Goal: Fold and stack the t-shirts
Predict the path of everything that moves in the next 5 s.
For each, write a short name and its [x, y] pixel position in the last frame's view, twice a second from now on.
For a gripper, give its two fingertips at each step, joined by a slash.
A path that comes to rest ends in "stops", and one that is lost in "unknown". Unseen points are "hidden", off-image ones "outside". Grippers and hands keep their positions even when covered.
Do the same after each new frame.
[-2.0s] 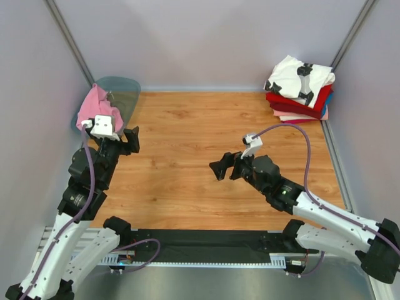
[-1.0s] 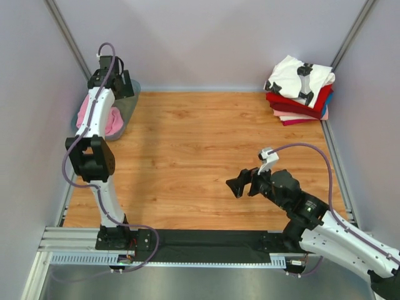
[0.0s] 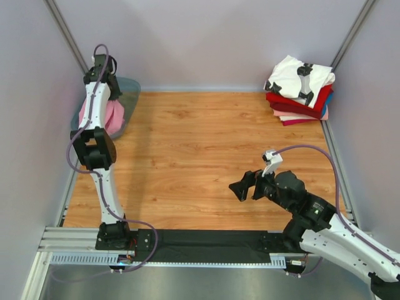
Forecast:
pink t-shirt: [102, 114] [165, 107] [215, 164] [216, 165] [216, 165] [213, 162] [208, 155] [203, 162] stops
robot's left gripper: [115, 99]/[115, 99] [145, 56]/[145, 56] [159, 145]/[178, 145] [153, 162]/[172, 165] [145, 164]/[164, 168] [143, 163]/[163, 167] [137, 161]/[158, 165] [114, 157]/[136, 157] [128, 160]/[148, 159] [144, 191]/[159, 191] [151, 188]/[161, 188]
robot's right gripper: [230, 185]/[247, 179] [248, 170]/[269, 169] [247, 170]/[271, 172] [216, 197]/[231, 196] [216, 205]/[225, 205] [216, 197]/[216, 197] [184, 106]/[184, 106] [157, 173]/[158, 172] [182, 149]/[199, 147] [218, 145]/[235, 147] [225, 142]/[240, 145]

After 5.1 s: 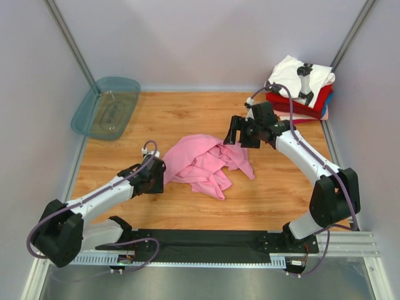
pink t-shirt: [203, 164] [203, 164] [203, 164] [202, 164] [202, 164] [208, 153] [212, 161] [206, 175] stops
robot's left gripper: [153, 188]/[161, 188] [150, 181]/[150, 181] [143, 183]/[143, 183] [144, 182]/[144, 182] [143, 181]/[143, 181] [140, 136]/[140, 136] [125, 129]/[125, 129] [146, 169]/[146, 169] [147, 167]/[147, 167] stops
robot's right gripper: [225, 142]/[241, 145] [240, 140]/[254, 145] [243, 150]/[253, 153] [240, 147]/[245, 149] [244, 148]/[244, 148] [270, 105]/[270, 105] [294, 110]/[294, 110] [261, 156]/[281, 164] [262, 165]/[276, 173] [266, 166]/[278, 173] [272, 168]/[274, 170]

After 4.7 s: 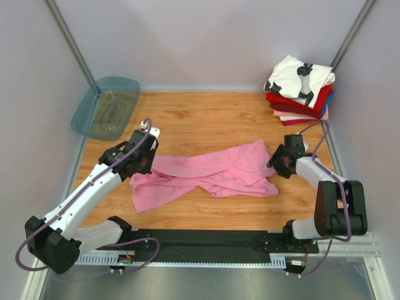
pink t-shirt: [206, 174] [206, 173] [216, 163] [240, 177] [231, 202] [219, 180] [206, 174] stops
robot's left gripper: [146, 166]/[146, 166] [145, 166]/[145, 166] [139, 141]/[139, 141] [113, 137]/[113, 137] [104, 150]/[104, 150] [152, 115]/[152, 115] [138, 111]/[157, 113] [128, 154]/[145, 156] [130, 153]/[146, 155] stops
robot's right gripper: [269, 166]/[278, 172] [273, 168]/[273, 168] [293, 115]/[293, 115] [379, 137]/[379, 137] outside [275, 60]/[275, 60] [245, 89]/[264, 96] [237, 110]/[249, 115] [232, 118]/[241, 124] [235, 122]/[236, 122] [226, 107]/[226, 107]

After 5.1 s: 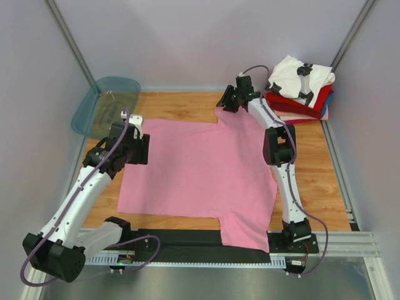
robot's left gripper: [132, 154]/[147, 156] [132, 155]/[147, 156] [133, 190]/[146, 183] [139, 214]/[150, 206] [128, 210]/[139, 202] [129, 211]/[137, 206] [134, 210]/[142, 205] [126, 208]/[137, 196] [127, 209]/[134, 201] [133, 200]/[133, 200] [135, 188]/[135, 188]
robot's right gripper: [219, 105]/[225, 109] [218, 87]/[231, 94] [227, 119]/[241, 123] [228, 142]/[243, 145] [228, 147]/[243, 150] [230, 146]/[245, 149] [234, 145]/[249, 150] [233, 147]/[247, 152] [233, 147]/[248, 152] [235, 146]/[250, 152] [223, 205]/[243, 202]

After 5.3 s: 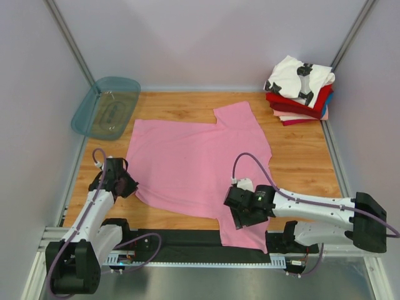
pink t-shirt: [206, 171] [206, 171] [206, 171] [206, 171] [205, 171] [206, 165] [206, 157] [205, 154] stops
robot's left gripper: [136, 188]/[136, 188] [137, 187]/[137, 187] [137, 188]/[137, 188] [137, 188]/[137, 188] [137, 188]/[137, 188] [139, 184]/[139, 184] [138, 171]/[138, 171] [137, 172]/[137, 172] [137, 160]/[138, 159] [124, 158]/[135, 150] [139, 173]/[140, 172]
robot's right gripper: [239, 226]/[254, 221] [245, 239]/[253, 234] [236, 241]/[246, 235] [239, 243]/[244, 240] [239, 242]/[239, 242] [242, 196]/[242, 196] [249, 177]/[249, 177] [246, 163]/[246, 163] [243, 149]/[256, 147] [248, 143]/[264, 143] [242, 179]/[244, 179]

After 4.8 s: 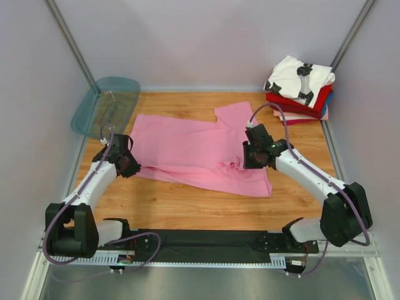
pink t-shirt: [204, 152] [204, 152] [222, 144] [222, 144] [222, 144] [222, 144] [221, 142] stops
robot's left gripper: [136, 172]/[138, 170] [137, 168]/[138, 167] [136, 170]/[139, 169] [155, 176]/[158, 175] [158, 173]/[163, 172] [161, 173]/[161, 173] [152, 154]/[152, 154] [137, 163]/[152, 159] [142, 176]/[154, 172] [147, 172]/[150, 171] [149, 172]/[149, 172]
robot's right gripper: [244, 166]/[249, 166] [239, 172]/[241, 172] [256, 145]/[264, 147] [233, 159]/[243, 160] [230, 166]/[240, 166] [231, 167]/[241, 168] [231, 163]/[241, 163] [239, 159]/[252, 159] [246, 166]/[259, 168] [246, 166]/[259, 168] [252, 165]/[263, 169]

